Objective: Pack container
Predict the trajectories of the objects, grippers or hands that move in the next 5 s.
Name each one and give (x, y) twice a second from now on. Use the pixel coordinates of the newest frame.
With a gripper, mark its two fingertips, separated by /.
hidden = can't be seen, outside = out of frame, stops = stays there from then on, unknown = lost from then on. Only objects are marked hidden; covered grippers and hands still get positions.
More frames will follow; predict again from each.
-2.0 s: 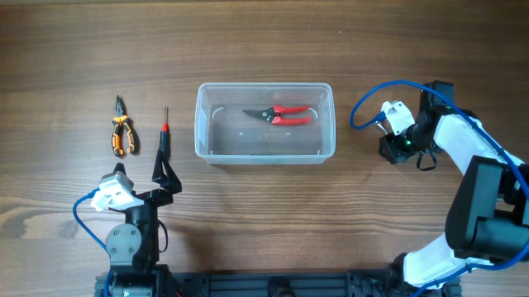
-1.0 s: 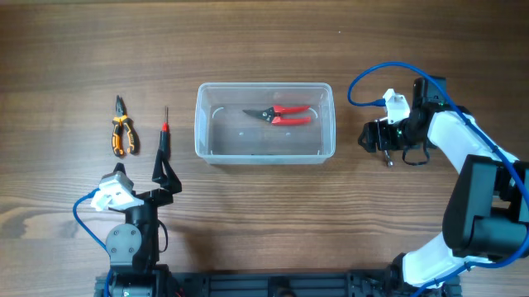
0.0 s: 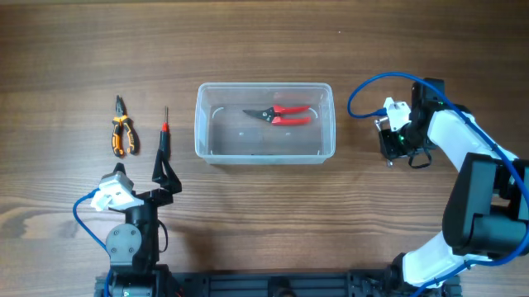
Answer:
silver socket wrench: (384, 143) (389, 128) (392, 119) hidden hidden (271, 124) (267, 132) (264, 138) stops
robot's left gripper: (121, 164)/(159, 151) (121, 164)/(159, 151) (121, 164)/(159, 151) (121, 164)/(159, 151) (121, 164)/(159, 151) (121, 164)/(159, 151) (121, 164)/(159, 151) (121, 164)/(159, 151) (121, 164)/(159, 151) (119, 164)/(158, 151) (96, 134)/(144, 119)
robot's right gripper: (384, 151)/(390, 150) (387, 150)/(387, 150) (389, 103)/(389, 103) (311, 77)/(311, 77) (279, 99)/(279, 99) (279, 128)/(279, 128) (276, 130)/(279, 124) (268, 64)/(273, 60) outside/(474, 6) stops

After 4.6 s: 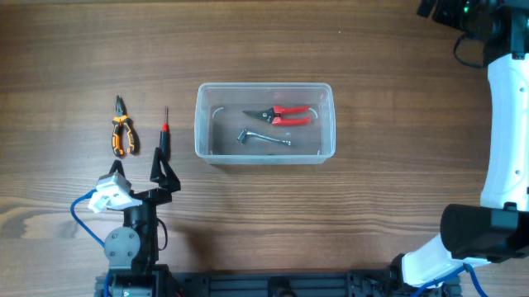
black and red screwdriver: (164, 134) (164, 134) (164, 134) (164, 134) (164, 134) (164, 134) (164, 134) (165, 122) (166, 95) (167, 68) (219, 78)
robot's left gripper: (119, 161)/(158, 149) (101, 111)/(150, 97) (142, 118)/(182, 109) (139, 122)/(179, 120) (150, 137)/(187, 134) (154, 142)/(186, 140) (160, 145)/(175, 144) (162, 145)/(170, 145) (161, 135)/(166, 134) (143, 79)/(147, 79) (228, 75)/(231, 76)

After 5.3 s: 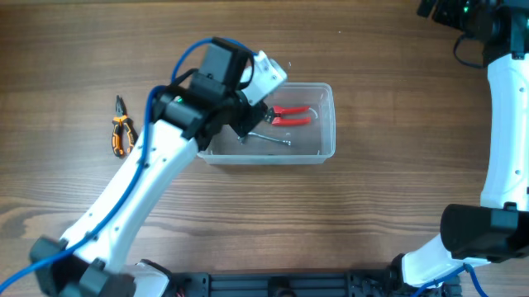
black and red screwdriver: (261, 98) hidden hidden hidden (264, 143) stops
robot's left gripper: (256, 98)/(258, 100) (259, 134)/(260, 137) (260, 128)/(264, 143) (217, 32)/(242, 59) (94, 109)/(130, 103) (129, 125)/(152, 119) (110, 127)/(128, 117) (112, 140)/(132, 129) (112, 142)/(134, 132) (110, 132)/(130, 123) (132, 122)/(151, 116)

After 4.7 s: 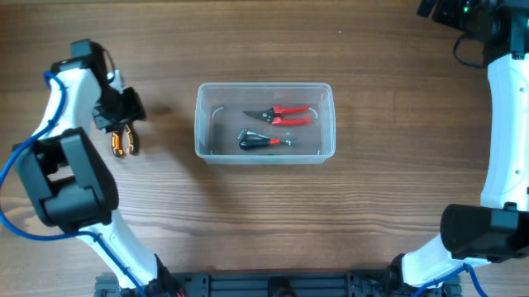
orange and black pliers: (123, 128) (123, 128) (123, 128) (121, 128) (120, 128) (110, 112) (135, 80) (233, 82) (273, 116) (273, 130) (270, 131)
robot's left gripper: (127, 126)/(147, 119) (128, 123)/(147, 116) (122, 126)/(141, 120) (124, 135)/(142, 128) (130, 134)/(137, 131) (131, 135)/(133, 135) (115, 74)/(117, 74) (259, 91)/(259, 92) (274, 121)/(274, 122) (268, 133)/(268, 135) (266, 128)/(268, 135)

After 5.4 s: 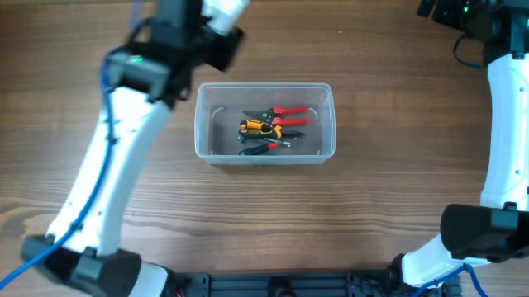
robot's left gripper: (214, 18)/(239, 33) (136, 12)/(187, 9) (136, 13)/(187, 9) (70, 2)/outside (29, 149)/(98, 133) (114, 149)/(163, 145) (129, 158)/(174, 156) (137, 161)/(179, 159) (131, 160)/(176, 159) stops
robot's right gripper: outside/(474, 6) outside/(474, 6) outside/(474, 6) outside/(474, 6) outside/(474, 7) outside/(474, 6) outside/(474, 7) outside/(474, 6) outside/(474, 6) outside/(474, 6) (416, 1)/(464, 14)

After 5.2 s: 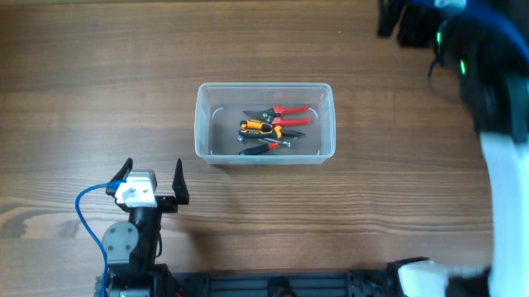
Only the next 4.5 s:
robot's right gripper: outside (439, 106)/(522, 83) (378, 138)/(435, 122) (371, 149)/(420, 138) (373, 148)/(420, 140) (378, 149)/(422, 147) stops

